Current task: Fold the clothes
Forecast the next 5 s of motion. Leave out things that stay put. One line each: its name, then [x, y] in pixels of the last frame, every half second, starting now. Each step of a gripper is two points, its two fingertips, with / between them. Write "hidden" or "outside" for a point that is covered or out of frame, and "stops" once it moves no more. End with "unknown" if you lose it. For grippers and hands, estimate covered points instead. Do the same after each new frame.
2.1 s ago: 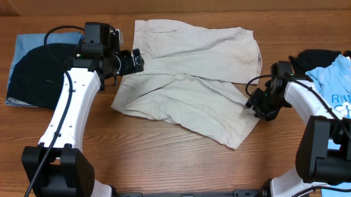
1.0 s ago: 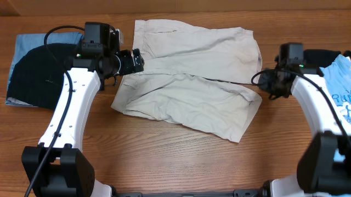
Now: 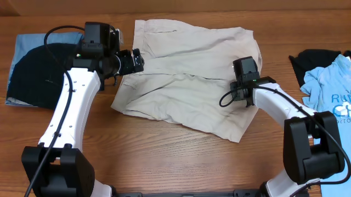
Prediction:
beige shorts: [192, 76] [196, 75] [202, 74] stops
robot's left gripper: [118, 68]/[143, 62] [118, 68]/[143, 62] [118, 68]/[143, 62] [118, 68]/[143, 62] [118, 68]/[143, 62] [112, 66]/[138, 60] [110, 69]/[136, 63] [108, 100]/[133, 90] [127, 119]/[145, 108] [129, 118]/[147, 109] [128, 115]/[142, 108]
robot's right gripper: [240, 91]/[251, 89] [253, 84]/[254, 84] [267, 77]/[271, 77] [267, 62]/[287, 66] [266, 79]/[284, 87] [254, 108]/[270, 119] [248, 120]/[262, 135] [255, 124]/[255, 125] stops

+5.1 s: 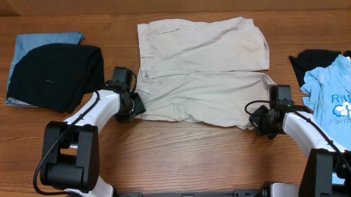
beige shorts: [204, 73] [201, 76] [195, 83] [197, 70] [194, 58] [189, 57] [188, 56] [186, 57] [190, 67] [196, 80] [195, 83]
robot's left gripper: [130, 115]/[141, 110] [135, 118]/[135, 118] [132, 129]/[132, 129] [131, 95]/[132, 95] [128, 65]/[128, 64] [115, 60]/[131, 52] [137, 46]/[138, 46] [141, 60]/[141, 60] [138, 74]/[138, 74] [136, 93]/[136, 93] [153, 59]/[153, 59]
robot's right gripper: [255, 125]/[256, 126] [261, 122]/[261, 122] [271, 112]/[271, 112] [281, 66]/[281, 66] [261, 35]/[261, 35] [238, 36]/[247, 40] [224, 43]/[224, 43] [222, 68]/[222, 68] [232, 89]/[232, 89] [236, 104]/[237, 104] [226, 87]/[226, 87]

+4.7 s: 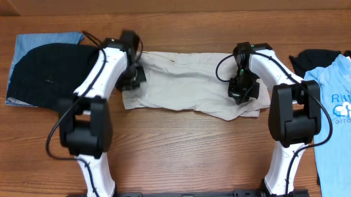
robot's left gripper: [135, 89]/[135, 89] [161, 68]/[161, 68] [158, 61]/[158, 61] [150, 65]/[150, 65] [166, 46]/[166, 46] [188, 75]/[188, 75] [187, 61]/[187, 61] [188, 51]/[188, 51] [187, 86]/[187, 86] [191, 93]/[191, 93] [187, 106]/[187, 106]
robot's right gripper: [238, 104]/[238, 104] [212, 75]/[212, 75] [207, 71]/[207, 71] [212, 57]/[214, 57] [243, 48]/[243, 48] [235, 67]/[235, 67] [235, 68]/[235, 68] [235, 70]/[235, 70] stops

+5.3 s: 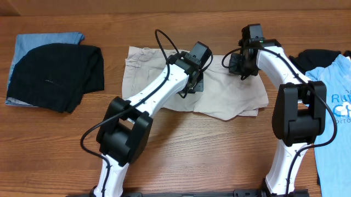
beige shorts: [195, 83] [195, 83] [195, 83] [195, 83] [195, 83] [195, 83] [199, 83] [192, 76] [189, 76] [191, 78] [193, 80]
robot's left gripper: [190, 87]/[190, 87] [186, 73]/[186, 73] [187, 70]/[187, 70] [189, 62]/[189, 62] [119, 50]/[141, 44] [121, 91]/[142, 83] [140, 89]/[144, 87] [140, 67]/[141, 67] [136, 68]/[137, 68] [136, 66]/[137, 65] [161, 62]/[162, 62]
robot's right gripper: [235, 71]/[236, 71] [235, 71]/[236, 71] [235, 71]/[236, 71] [236, 72]/[236, 72] [233, 59]/[234, 60] [218, 80]/[223, 80] [220, 86]/[220, 86] [213, 74]/[213, 74] [223, 76]/[237, 77] [186, 82]/[186, 82] [166, 86]/[166, 86]

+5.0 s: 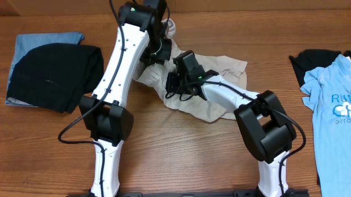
beige shorts: [193, 80] [188, 84] [187, 84] [188, 84] [188, 84] [189, 85] [194, 91] stops
robot's left gripper: [161, 62]/[162, 62] [159, 53]/[161, 54] [166, 56]/[167, 56] [166, 56]/[167, 56] [166, 56]/[167, 56] [166, 56]/[167, 56] [181, 71]/[182, 71] [201, 88]/[202, 89] [215, 89]/[227, 92] [168, 51]/[184, 51] [161, 62]/[176, 63]
robot's right gripper: [166, 86]/[166, 86] [166, 84]/[166, 84] [173, 84]/[173, 84] [222, 81]/[230, 83] [224, 75]/[224, 75] [225, 69]/[225, 69] [221, 94]/[221, 94] [222, 97]/[222, 97] [222, 98]/[222, 98] [240, 79]/[243, 81] [216, 88]/[225, 95]

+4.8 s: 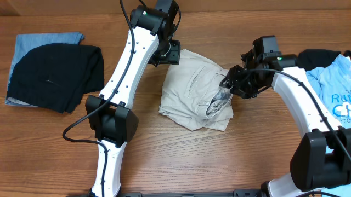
beige shorts: [196, 91] [196, 91] [210, 90] [212, 89] [213, 90] [213, 91] [217, 88] stops
robot's left gripper: [161, 62]/[176, 63] [161, 62]/[175, 63] [161, 62]/[175, 63] [174, 54]/[176, 55] [203, 66]/[203, 66] [208, 40]/[208, 40] [197, 80]/[197, 80] [203, 58]/[203, 58] [193, 56]/[193, 56] [174, 29]/[191, 30] [166, 66]/[188, 63]
robot's right gripper: [220, 85]/[230, 91] [219, 88]/[219, 88] [237, 75]/[237, 75] [238, 77]/[241, 78] [230, 114]/[230, 114] [233, 76]/[233, 76] [231, 72]/[231, 72] [255, 68]/[255, 68] [243, 112]/[243, 112] [253, 88]/[257, 91] [234, 85]/[249, 87]

